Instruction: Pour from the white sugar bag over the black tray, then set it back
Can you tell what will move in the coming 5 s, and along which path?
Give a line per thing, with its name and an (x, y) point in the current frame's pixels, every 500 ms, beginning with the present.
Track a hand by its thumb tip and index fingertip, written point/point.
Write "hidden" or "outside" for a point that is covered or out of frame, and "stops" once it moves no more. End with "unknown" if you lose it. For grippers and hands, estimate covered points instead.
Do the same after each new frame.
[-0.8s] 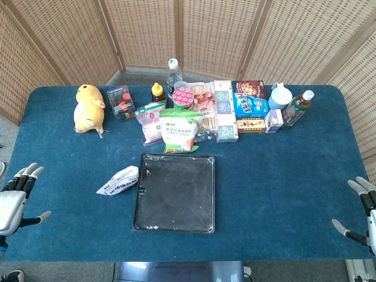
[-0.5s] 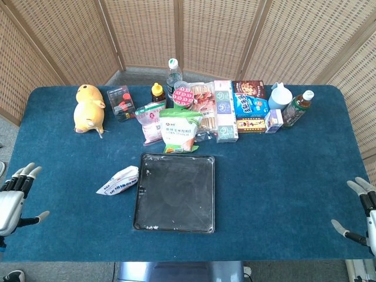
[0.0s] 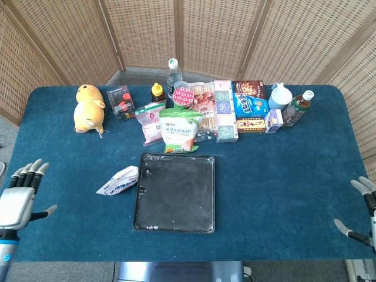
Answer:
white sugar bag: (120, 181) (120, 181) (120, 181) (120, 181) (120, 178) (120, 173) (114, 171) (119, 175) (122, 178) (129, 175) (132, 175)
left robot hand: (56, 206)/(49, 164) (97, 205)/(88, 166) (118, 200)/(105, 163) (125, 195)/(111, 159) (125, 187)/(118, 165) (121, 183)/(116, 164) (111, 180)/(110, 158) (108, 179)/(117, 156) (108, 177)/(128, 161) (117, 177)/(143, 169) (122, 177)/(147, 172)

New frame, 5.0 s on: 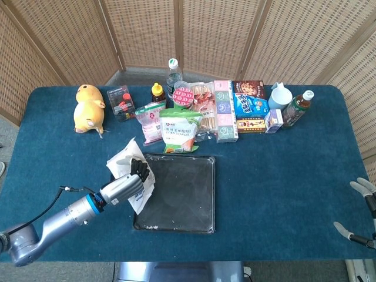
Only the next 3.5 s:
white sugar bag: (132, 175) (124, 174) (126, 173) (130, 172) (116, 161) (107, 153) (115, 164) (119, 187)
left robot hand: (122, 177)/(147, 172) (113, 175)/(137, 166) (114, 175)/(138, 165) (117, 173)/(134, 160) (107, 167)/(110, 147) (104, 166)/(100, 146) (111, 177)/(106, 157) (106, 190)/(105, 152)
right robot hand: (334, 223)/(350, 182) (333, 222)/(349, 183) (333, 222)/(348, 182) (332, 222)/(347, 182) (330, 222)/(345, 183) (327, 223)/(341, 183) (326, 223)/(339, 184) (325, 223)/(338, 184)

